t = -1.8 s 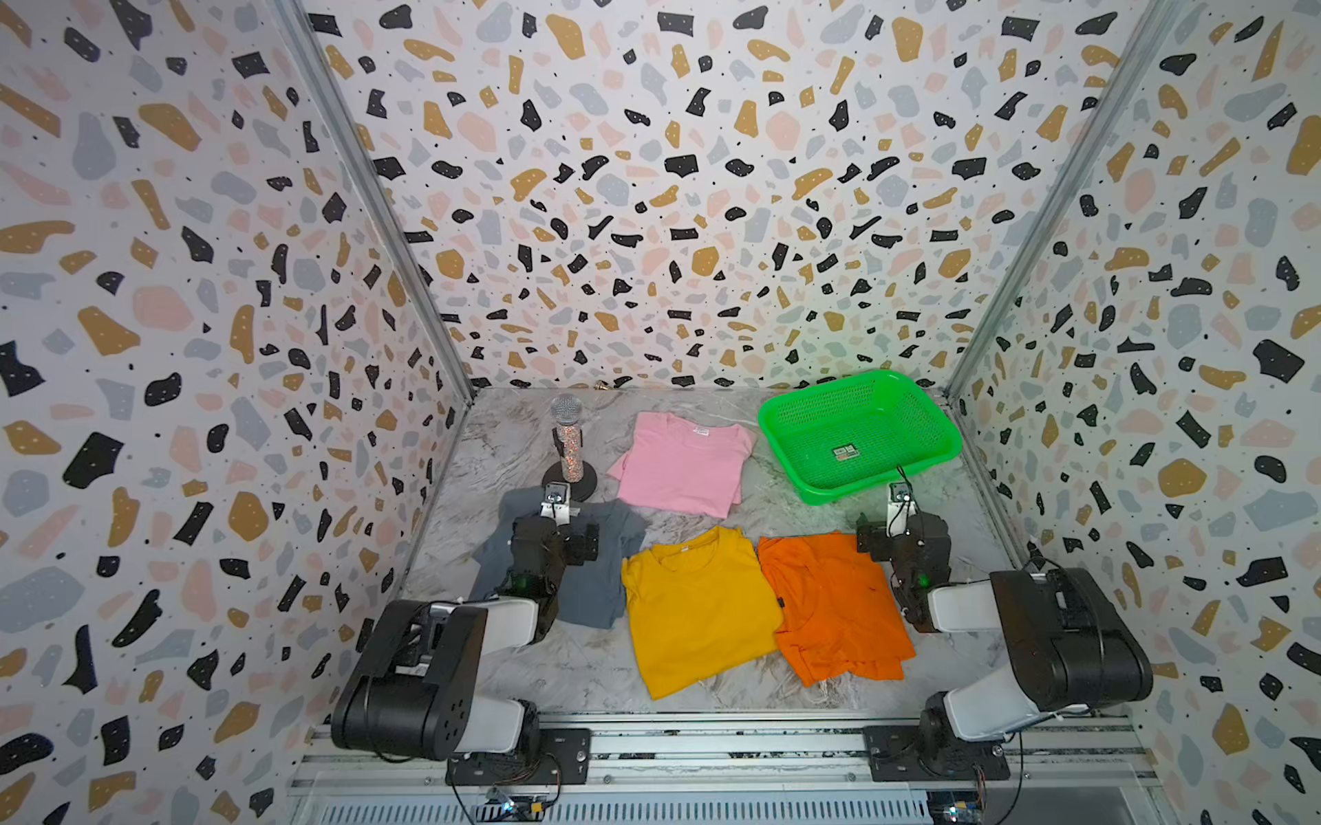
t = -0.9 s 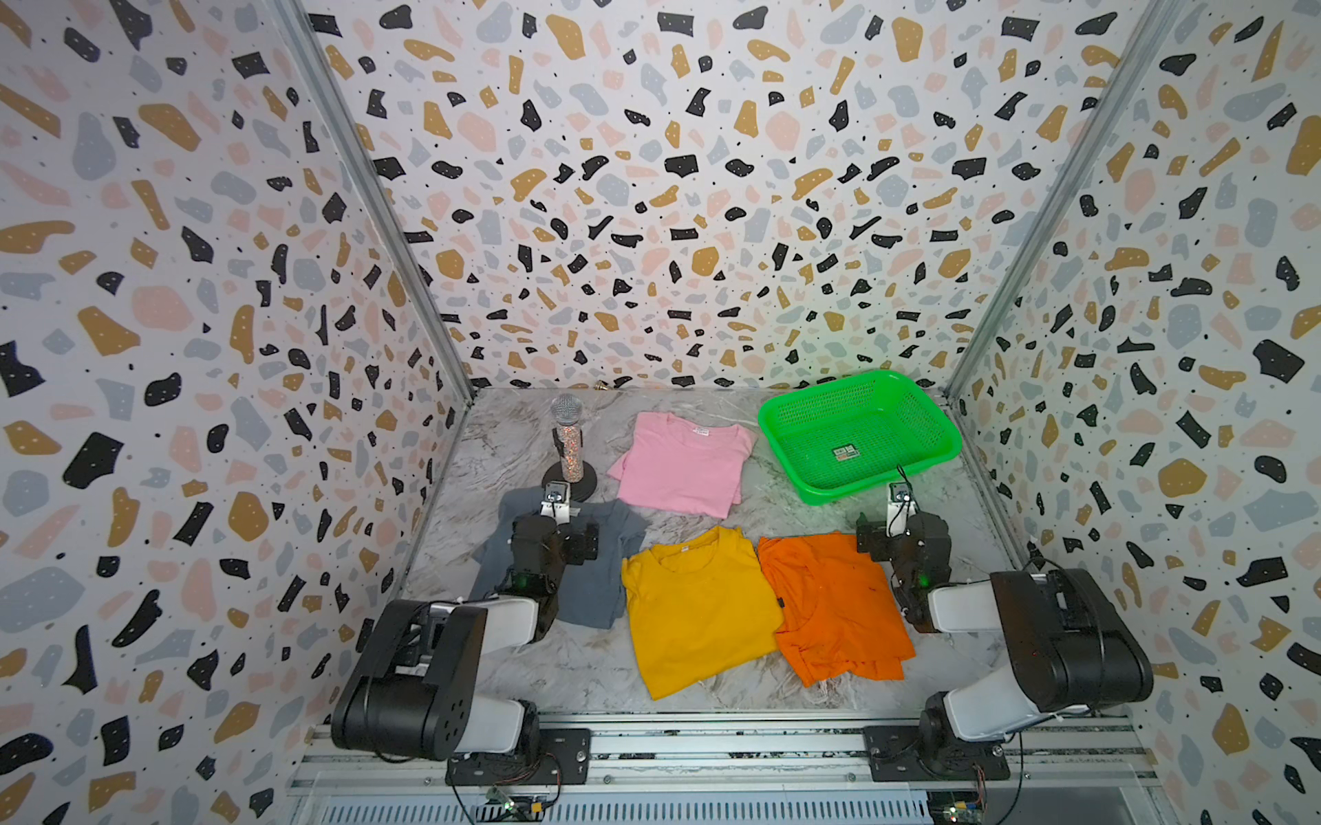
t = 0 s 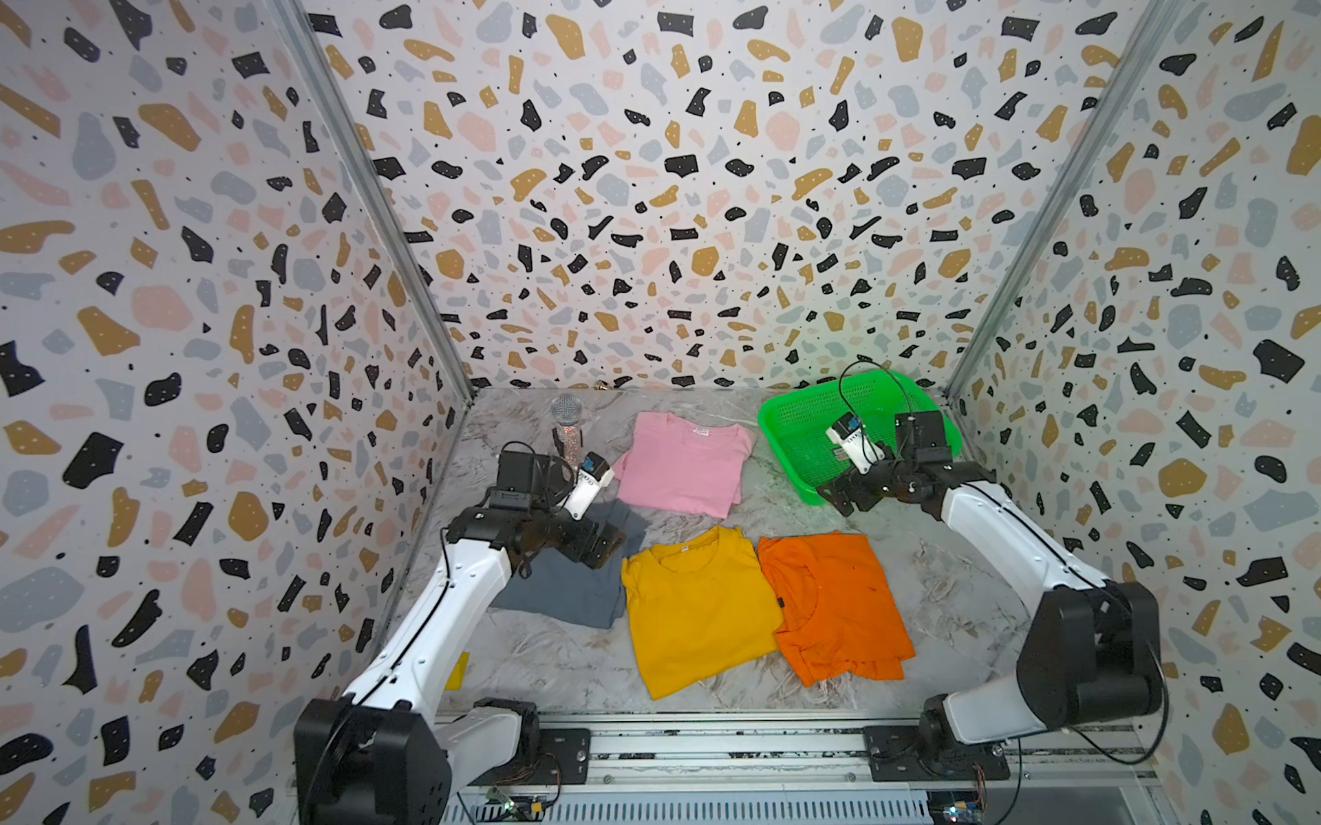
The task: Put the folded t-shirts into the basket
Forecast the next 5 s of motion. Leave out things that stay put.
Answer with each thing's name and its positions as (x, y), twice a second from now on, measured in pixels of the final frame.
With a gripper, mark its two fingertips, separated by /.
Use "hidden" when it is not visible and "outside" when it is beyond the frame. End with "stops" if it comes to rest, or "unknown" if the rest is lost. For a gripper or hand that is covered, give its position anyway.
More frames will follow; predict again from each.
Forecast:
orange folded t-shirt: (834, 604) (834, 604) (834, 604) (834, 604) (834, 604) (838, 605) (859, 610) (879, 614) (895, 613) (903, 605) (909, 600)
robot's left gripper: (580, 511)/(621, 538) (591, 526)/(630, 551) (588, 526)/(628, 552) (593, 530)/(632, 556) (592, 530)/(631, 557) (588, 525)/(629, 553) (589, 530)/(629, 557) (590, 535)/(629, 561) (590, 533)/(629, 560) (690, 552)/(707, 603) (840, 582)/(845, 629)
robot's right gripper: (818, 490)/(851, 463) (794, 494)/(810, 483) (777, 472)/(786, 469) (750, 468)/(766, 465) (753, 480)/(779, 458) (822, 584)/(827, 550) (868, 598)/(879, 572) (887, 601)/(908, 569) (859, 567)/(880, 539) (894, 546)/(924, 527) (915, 567)/(955, 552)

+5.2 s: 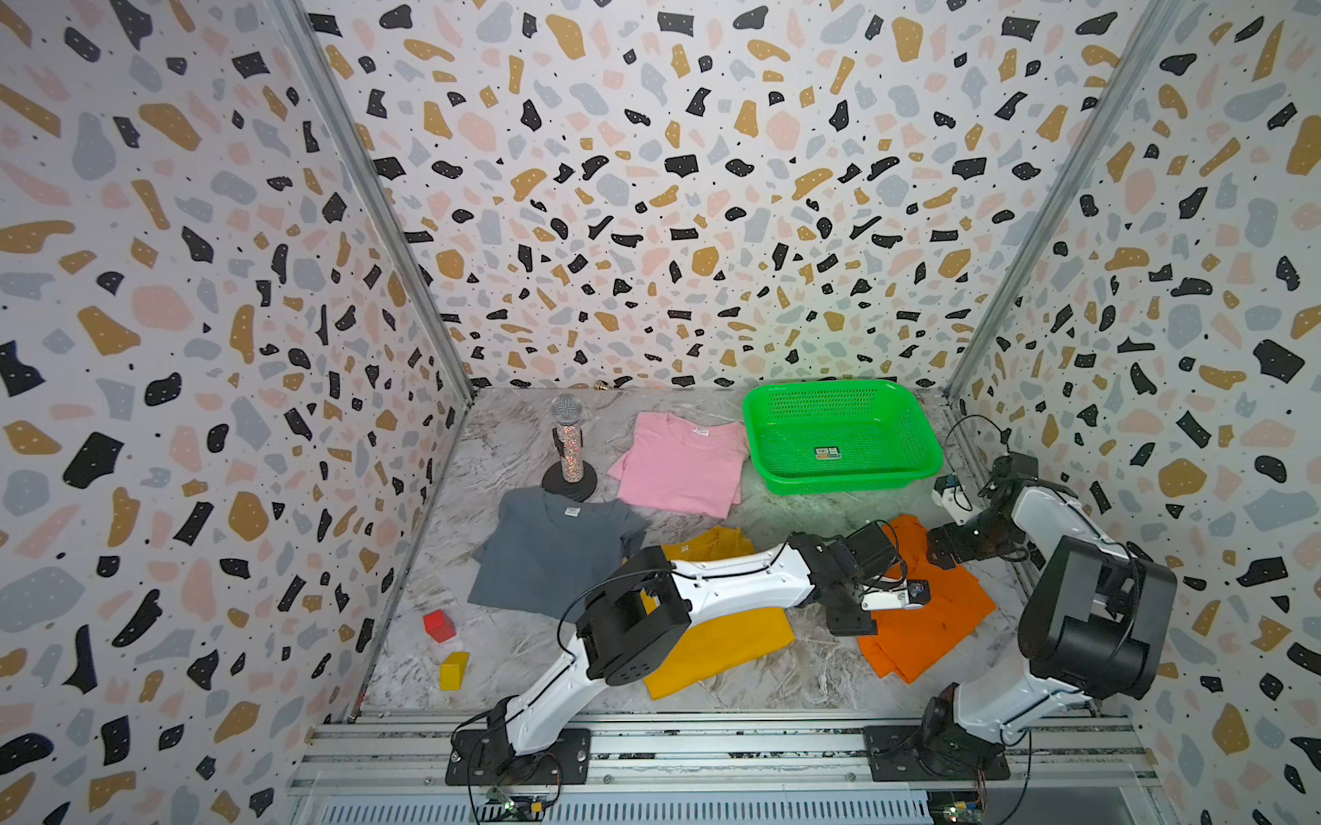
orange folded t-shirt: (910, 600) (871, 583) (842, 569) (838, 569) (855, 588) (858, 588) (859, 588) (861, 588) (855, 505) (855, 433) (849, 438)
robot's left gripper: (863, 589)/(867, 628) (819, 581)/(823, 608) (777, 558)/(784, 604) (766, 540)/(786, 582) (762, 542)/(786, 579) (772, 535)/(801, 565) (793, 553)/(810, 570) (802, 560)/(805, 563) (819, 482)/(821, 486) (816, 406)/(818, 409) (808, 423)/(811, 425)
robot's right gripper: (930, 560)/(970, 550) (931, 603)/(965, 591) (911, 599)/(941, 584) (899, 592)/(915, 578) (919, 635)/(932, 621) (888, 560)/(918, 547) (880, 552)/(903, 542) (879, 546)/(882, 545) (900, 476)/(904, 475) (911, 404)/(915, 404) (893, 413)/(896, 413)

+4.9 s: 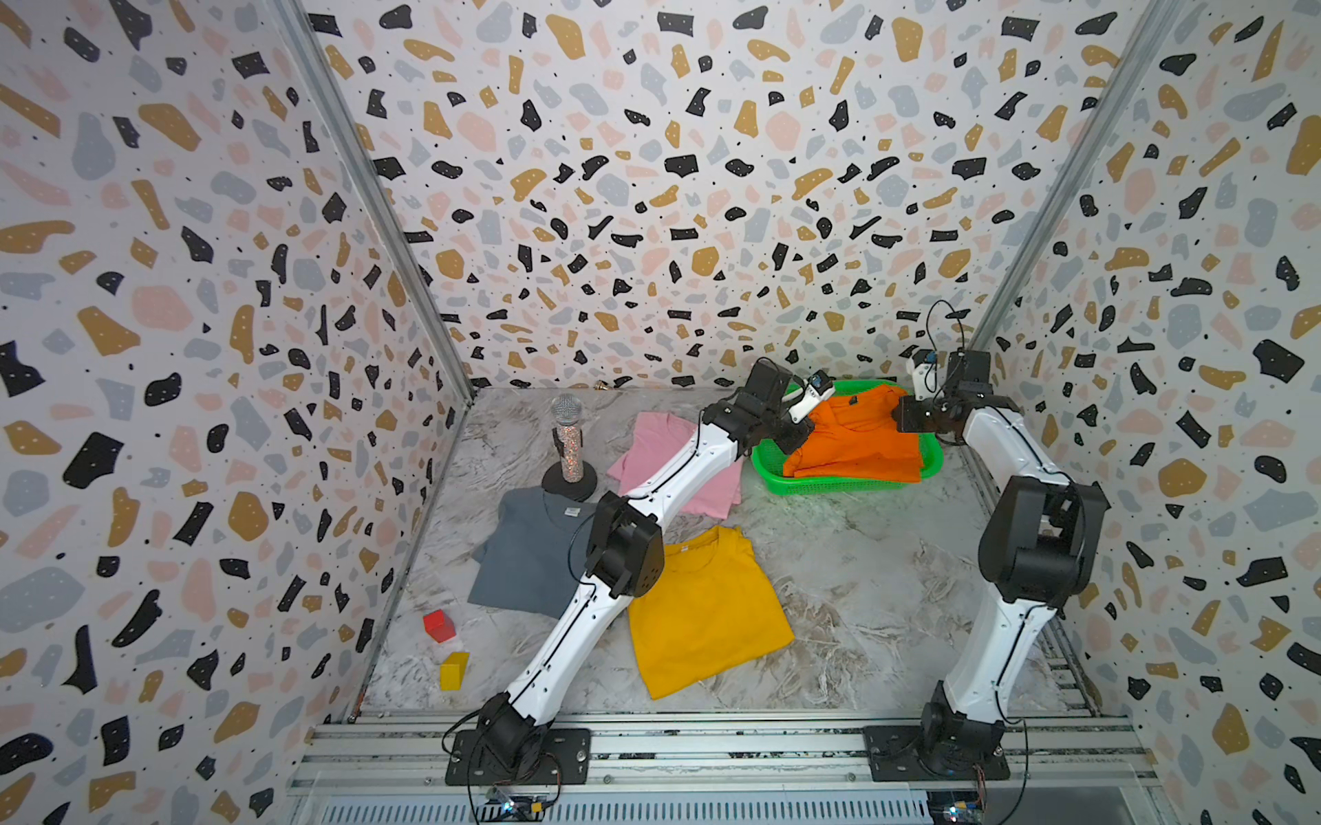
yellow folded t-shirt: (702, 608) (702, 608) (702, 608) (702, 608) (702, 608) (702, 608) (702, 608) (739, 608) (752, 608) (765, 608) (776, 608)
robot's left gripper: (811, 422)/(813, 425) (799, 428)/(802, 430) (774, 395)/(787, 415) (753, 395)/(772, 422) (674, 456)/(697, 488) (603, 525)/(631, 560) (597, 533)/(625, 570) (624, 550)/(648, 584) (689, 552)/(715, 577) (707, 557)/(729, 574) (722, 563)/(727, 566)
robot's right gripper: (897, 413)/(901, 413) (874, 425)/(878, 424) (874, 424)/(894, 420) (867, 416)/(893, 407) (818, 518)/(840, 500) (749, 571)/(766, 546) (725, 566)/(737, 547) (780, 570)/(782, 564) (816, 586)/(832, 563) (810, 583)/(827, 562) (817, 573)/(838, 550)

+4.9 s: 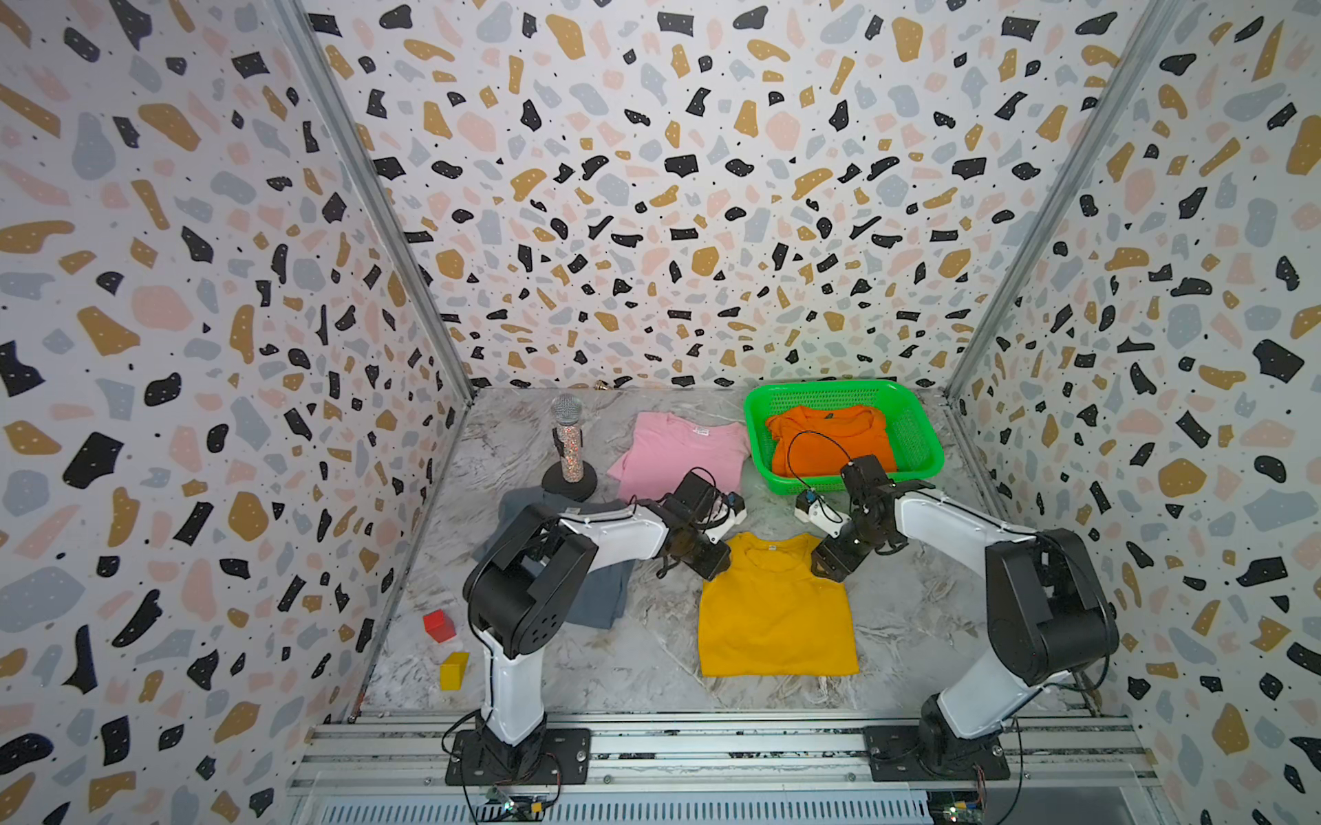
yellow folded t-shirt: (776, 608) (776, 608) (801, 555) (826, 501) (850, 448) (844, 443) (837, 439) stops
robot's left gripper: (720, 562)/(727, 567) (724, 563)/(727, 565) (728, 545)/(731, 548) (776, 458)/(779, 460) (806, 412)/(808, 414) (791, 422)/(793, 424) (790, 414)/(792, 417) (777, 409)/(787, 419) (753, 395)/(773, 415) (685, 424)/(709, 445) (657, 479)/(678, 498)
robot's right gripper: (814, 573)/(835, 550) (812, 573)/(825, 558) (820, 539)/(822, 537) (866, 460)/(869, 458) (900, 413)/(903, 411) (881, 421)/(883, 420) (877, 414)/(880, 413) (874, 419)/(887, 411) (885, 415)/(908, 400) (884, 439)/(919, 419) (863, 497)/(894, 478)

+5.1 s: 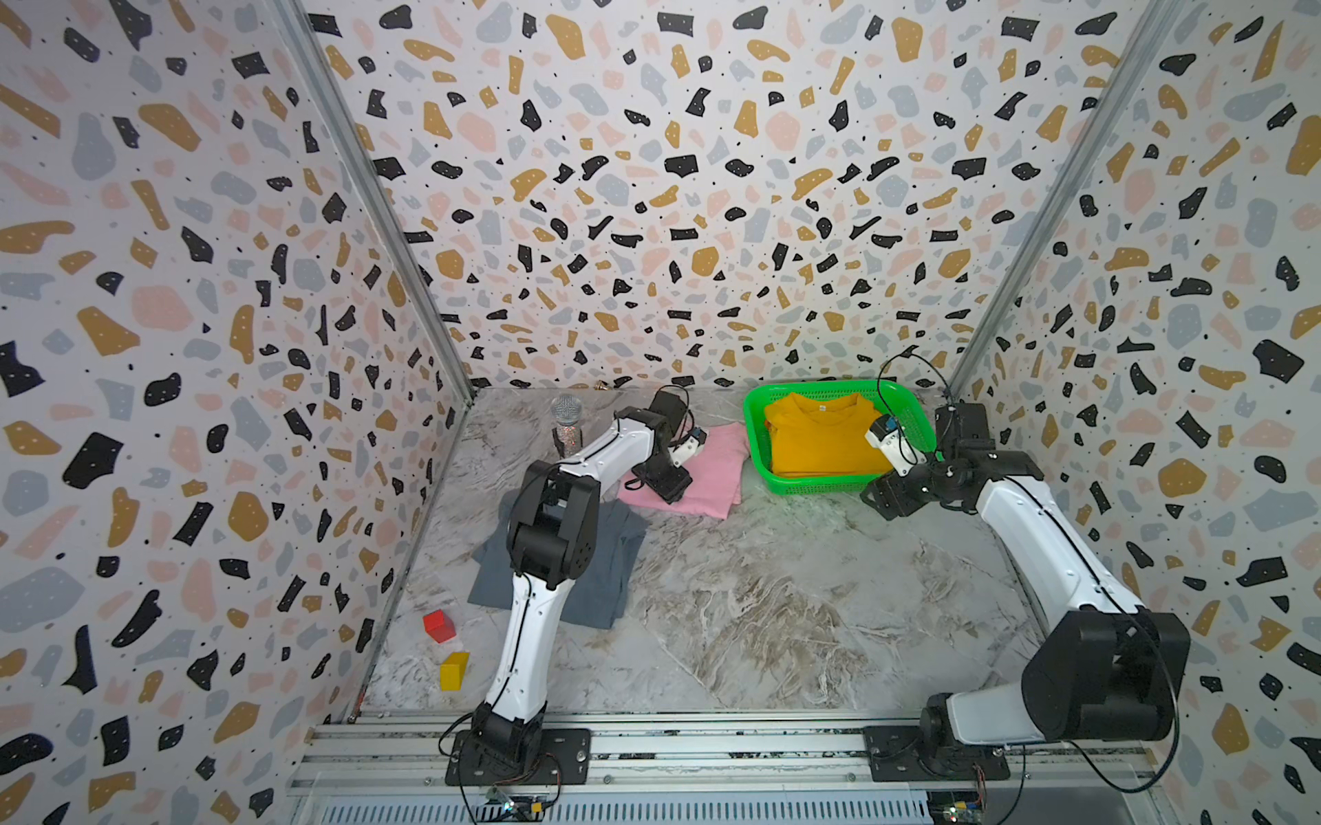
pink folded t-shirt: (683, 464) (700, 489) (714, 524) (732, 574) (751, 606) (770, 625) (774, 629) (774, 629) (774, 629) (780, 613) (798, 573)
robot's left gripper: (659, 481)/(680, 499) (687, 521)/(705, 539) (718, 563)/(734, 583) (727, 634)/(734, 662) (707, 586)/(717, 616) (740, 607)/(742, 639) (731, 570)/(742, 609) (688, 559)/(712, 583) (705, 569)/(721, 583) (719, 574)/(721, 575) (739, 537)/(740, 538)
robot's right gripper: (863, 497)/(893, 478) (865, 499)/(895, 479) (868, 499)/(898, 479) (870, 502)/(901, 483) (856, 505)/(883, 486) (858, 533)/(886, 519) (843, 568)/(869, 552) (819, 587)/(843, 566) (817, 586)/(834, 571) (821, 571)/(823, 570) (842, 535)/(844, 533)

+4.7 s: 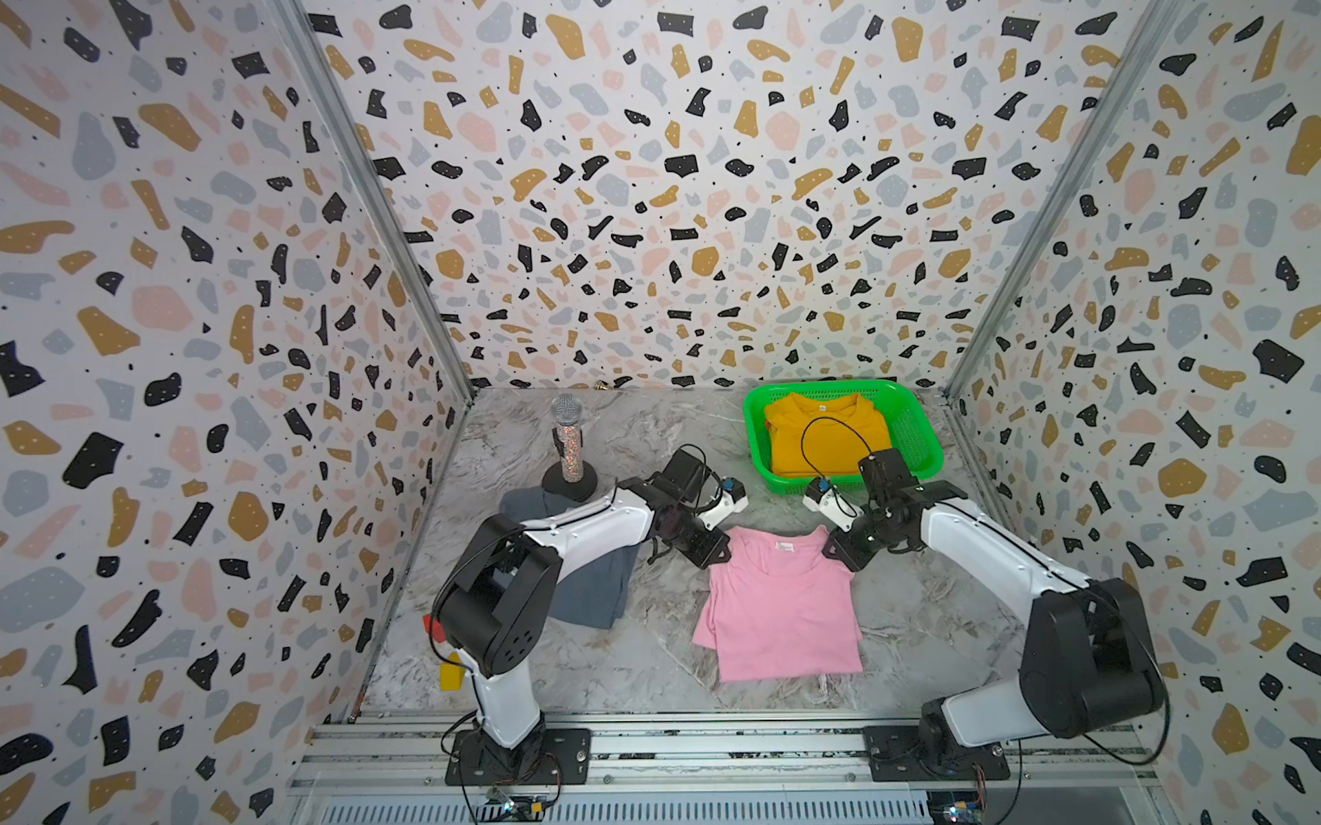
pink folded t-shirt: (782, 604) (808, 553) (833, 501) (847, 468) (850, 453) (844, 444) (835, 438) stops
robot's left gripper: (726, 557)/(728, 559) (754, 514)/(755, 515) (796, 469)/(798, 471) (814, 429)/(816, 431) (795, 412)/(797, 413) (786, 409)/(788, 410) (782, 408)/(785, 411) (754, 392)/(773, 412) (732, 385)/(757, 410) (714, 420)/(738, 447) (681, 444)/(705, 474)
robot's right gripper: (827, 553)/(829, 551) (854, 525)/(857, 522) (894, 475)/(898, 473) (910, 434)/(913, 432) (897, 399)/(900, 397) (880, 402)/(883, 400) (874, 405)/(881, 399) (880, 402)/(904, 384) (881, 402)/(909, 381) (873, 408)/(897, 389) (868, 426)/(889, 405)

